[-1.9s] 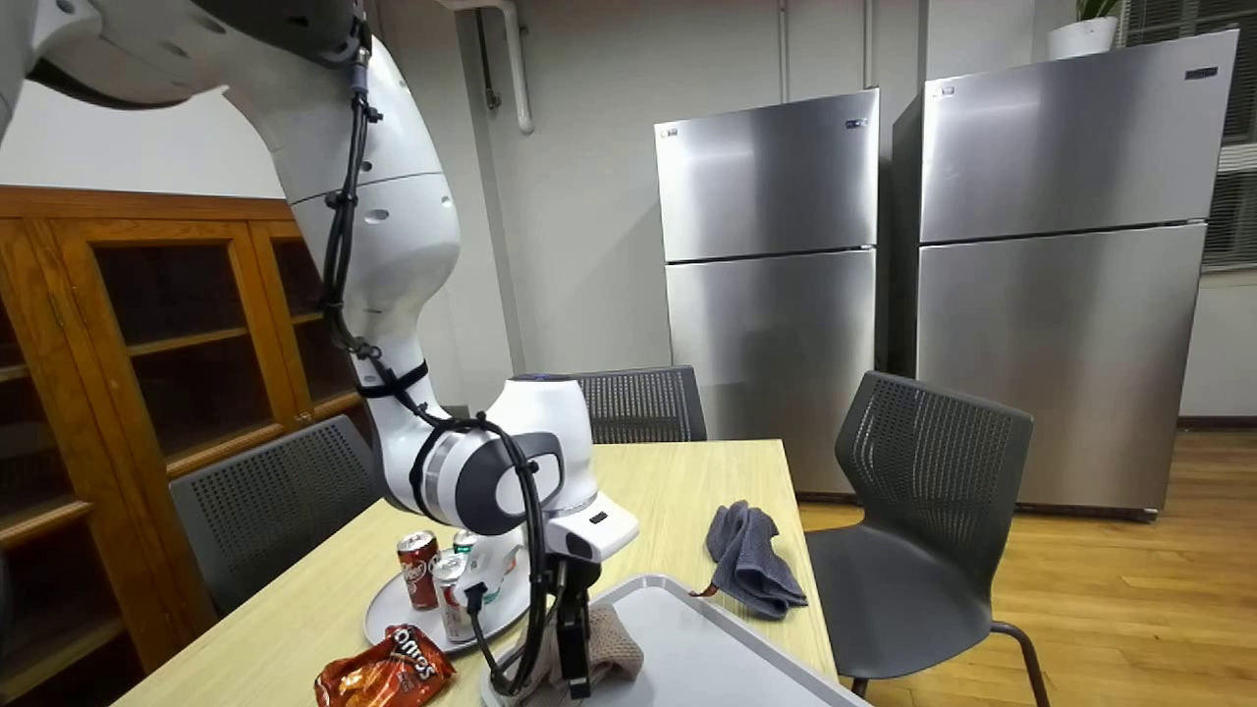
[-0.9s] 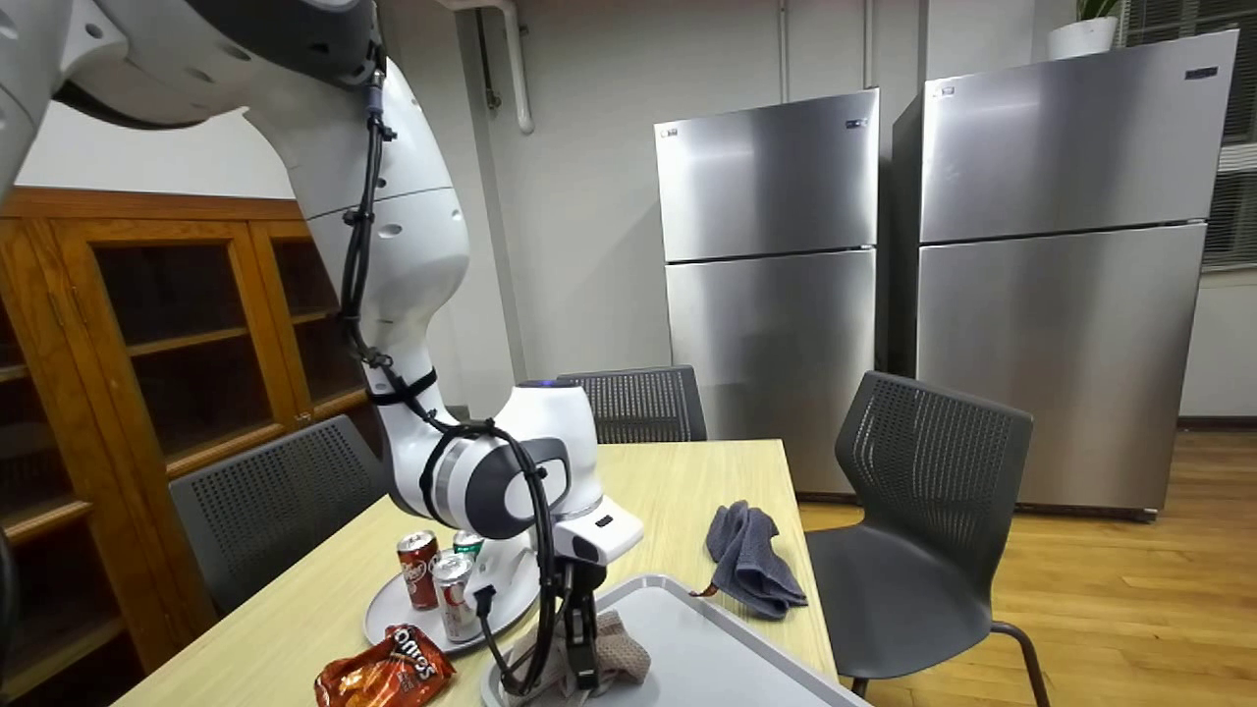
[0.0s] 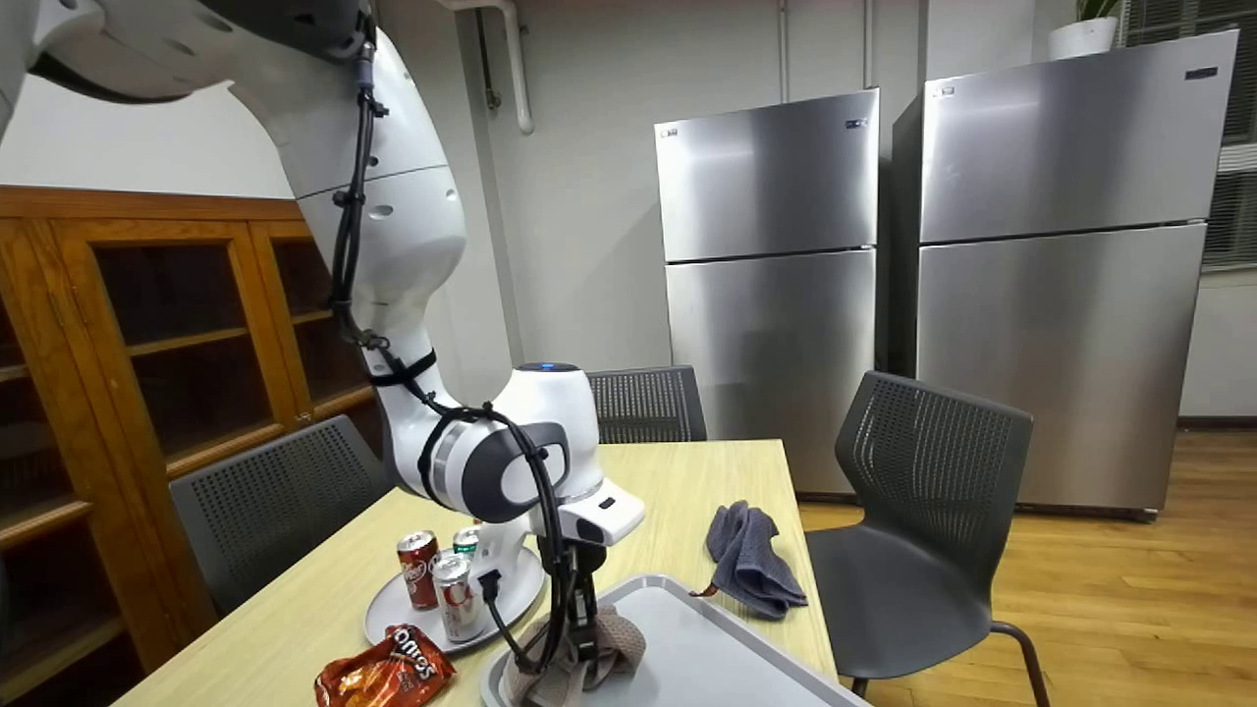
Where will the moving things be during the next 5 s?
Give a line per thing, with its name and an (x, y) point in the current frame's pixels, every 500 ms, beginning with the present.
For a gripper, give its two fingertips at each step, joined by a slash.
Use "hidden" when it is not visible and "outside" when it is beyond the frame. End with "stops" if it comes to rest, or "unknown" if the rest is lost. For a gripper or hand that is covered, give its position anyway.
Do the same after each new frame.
brown towel: (577, 658) (576, 630) (585, 599) (596, 568) (607, 536) (618, 518) (628, 504) (629, 510) (633, 516) (634, 525) (636, 532)
gripper: (589, 657)/(588, 650) (589, 621)/(588, 615) (588, 575)/(586, 569) (595, 535)/(592, 530) (607, 497)/(604, 493) (620, 468)/(617, 464) (628, 465)/(625, 462) (629, 475)/(625, 471) (633, 486)/(630, 483) (635, 498)/(632, 495) (638, 513)/(634, 510)

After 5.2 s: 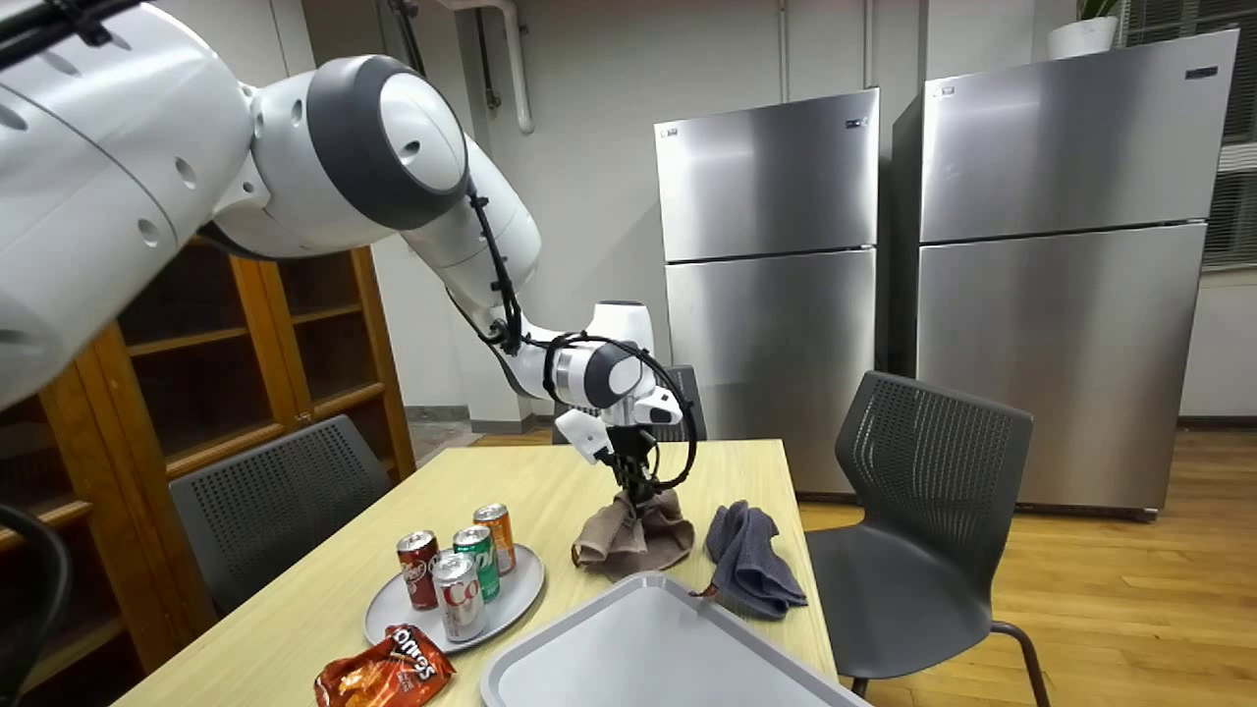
gripper: (639, 518)/(636, 515) (642, 525)/(633, 518) (650, 502)/(625, 482) (650, 486)/(618, 468) (648, 488)/(615, 470) (648, 488)/(615, 470) (648, 488)/(614, 470) (653, 488)/(615, 473) (643, 482)/(596, 472) (592, 479)/(539, 474) (553, 485)/(495, 483)

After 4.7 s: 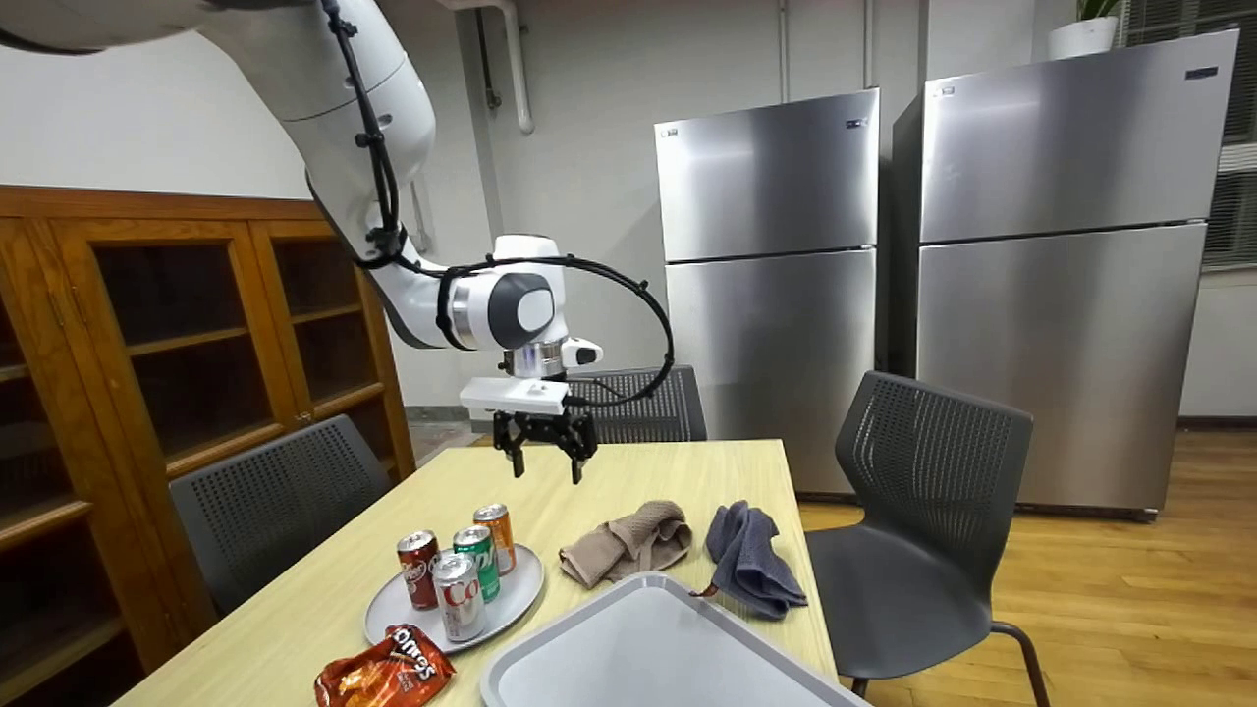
gripper: (578, 480)/(523, 477) (541, 490)/(482, 490) (516, 508)/(452, 513) (507, 524)/(440, 533) (498, 535)/(431, 551) (493, 544)/(426, 561) (487, 551)/(422, 567) (482, 555)/(419, 569) (487, 560)/(425, 574) stops

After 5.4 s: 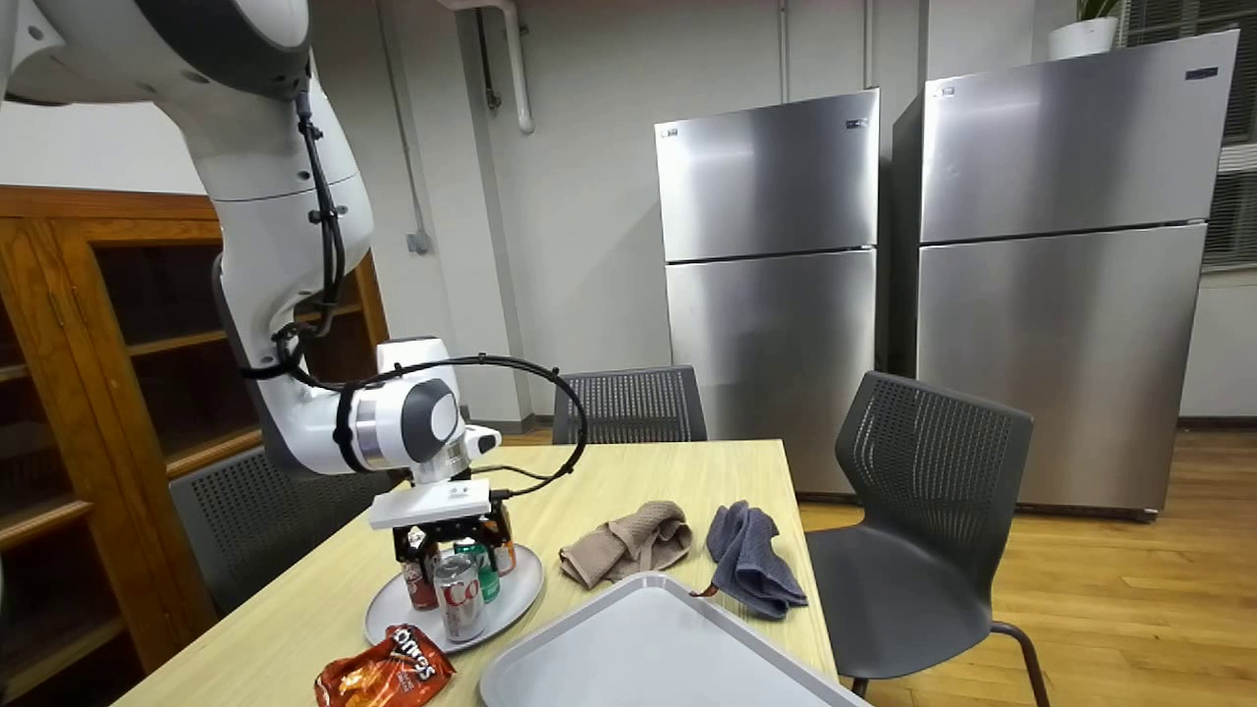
silver Diet Coke can: (458, 597) (458, 597) (458, 597) (458, 596) (458, 594) (458, 592) (464, 579) (497, 564) (544, 566) (593, 589) (619, 615)
gripper: (493, 566)/(432, 580) (491, 569)/(429, 582) (491, 569)/(429, 583) (489, 574)/(427, 588) (487, 578)/(429, 591) (480, 581)/(439, 591) (483, 563)/(441, 573) (515, 540)/(473, 550) (566, 551)/(522, 556) (618, 576)/(572, 578) (646, 602)/(599, 600)

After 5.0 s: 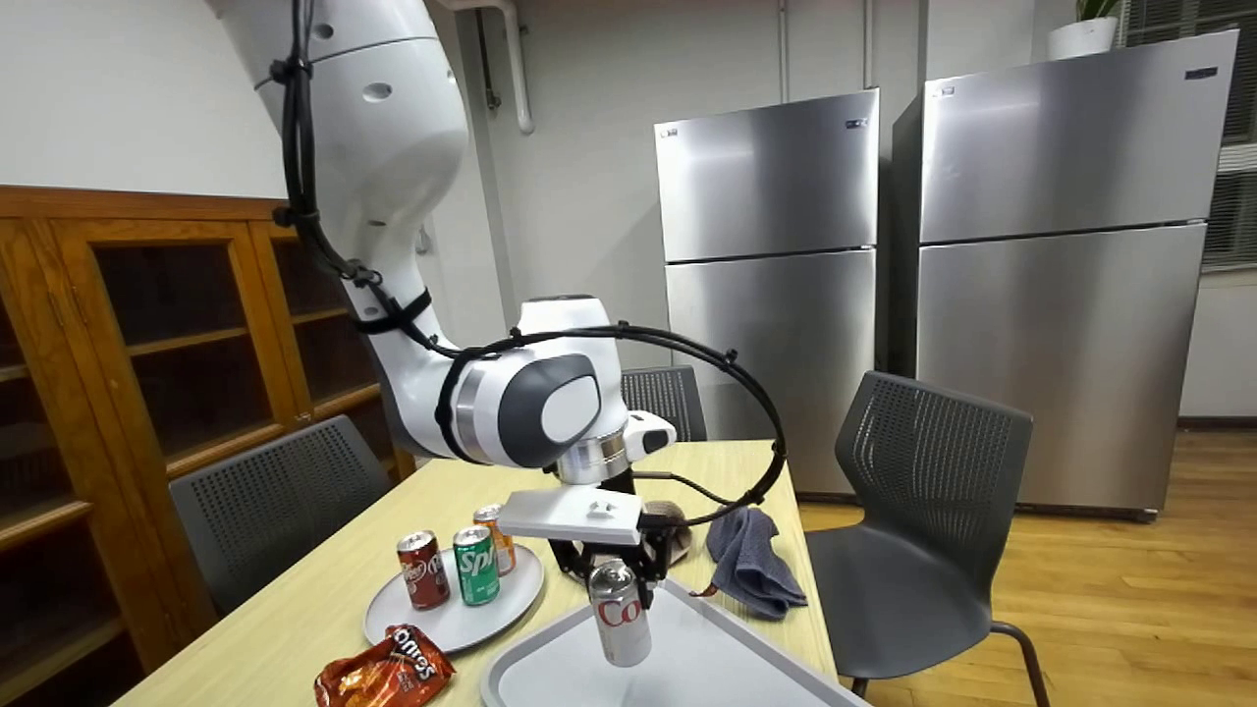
silver Diet Coke can: (619, 615) (626, 635) (633, 656) (637, 664) stops
gripper: (646, 602)/(599, 600) (659, 633)/(611, 628) (662, 654)/(614, 648) (673, 646)/(604, 636) (675, 591)/(604, 588) (638, 545)/(571, 549) (632, 545)/(566, 550) (624, 550)/(560, 550) (594, 549)/(536, 542) (560, 545)/(506, 537) (554, 528)/(502, 523)

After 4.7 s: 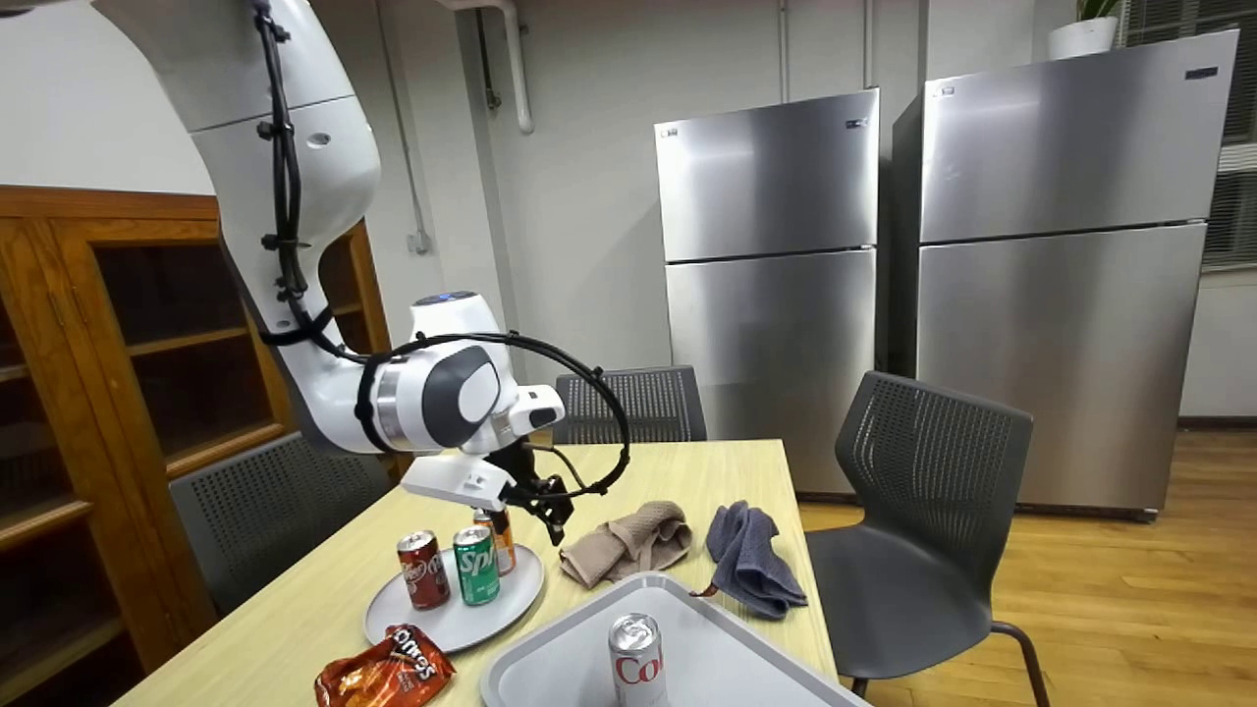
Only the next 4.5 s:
gripper: (558, 539)/(504, 532) (550, 524)/(499, 519) (532, 521)/(483, 515) (516, 517)/(468, 512) (502, 527)/(454, 521) (500, 541)/(452, 535) (497, 550)/(448, 544) (489, 555)/(457, 551) (490, 554)/(457, 550) (496, 538)/(463, 534)

